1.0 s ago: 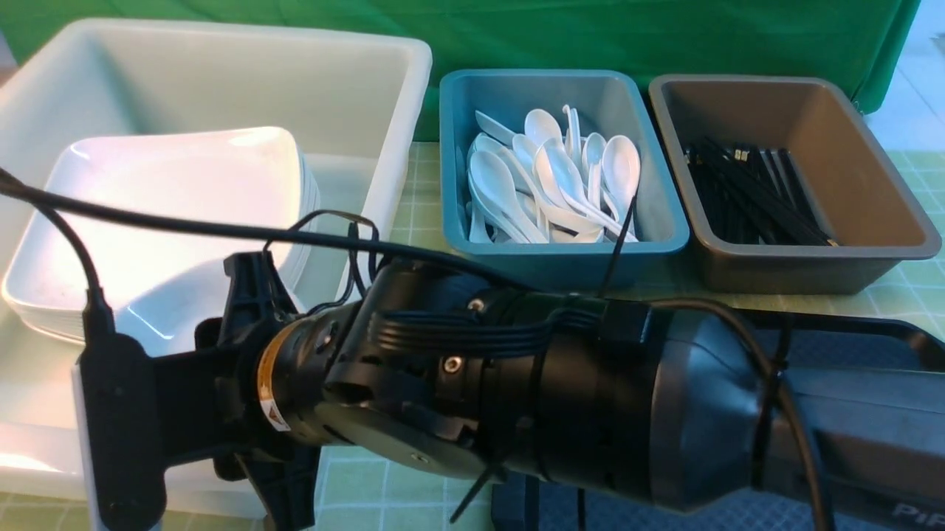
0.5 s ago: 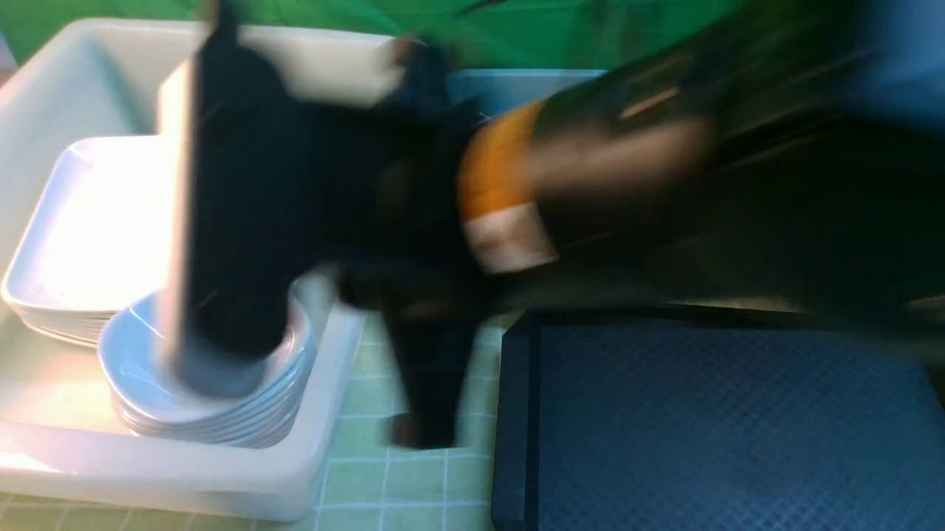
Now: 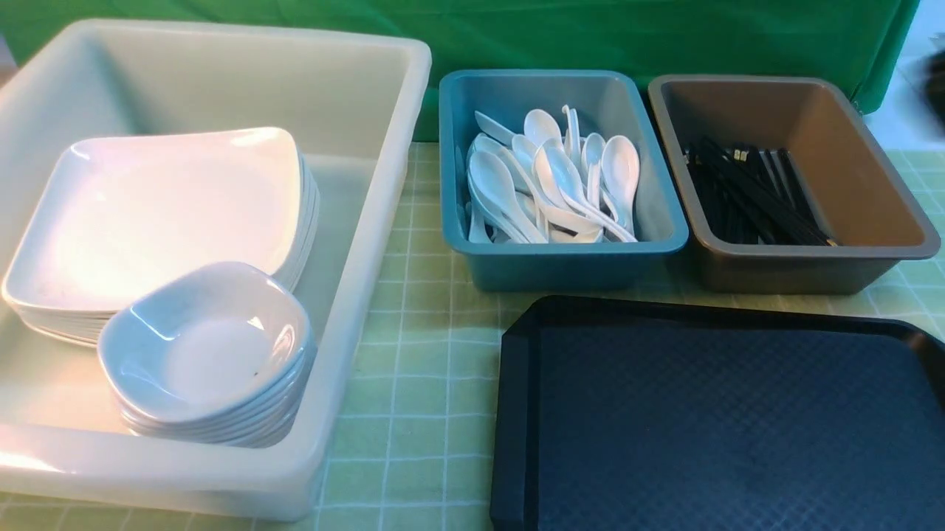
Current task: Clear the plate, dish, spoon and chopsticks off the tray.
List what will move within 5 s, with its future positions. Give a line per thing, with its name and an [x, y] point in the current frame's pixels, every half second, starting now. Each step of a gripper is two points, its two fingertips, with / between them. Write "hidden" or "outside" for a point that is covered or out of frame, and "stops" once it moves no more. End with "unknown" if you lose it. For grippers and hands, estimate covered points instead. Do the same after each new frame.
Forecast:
robot's left gripper: outside outside outside outside outside outside outside [178, 264]/[180, 264] [108, 376]/[111, 376] [41, 401]/[44, 402] outside
robot's right gripper: outside outside [899, 469]/[900, 462] [892, 480]/[896, 457] [876, 479]/[884, 455] outside outside stops

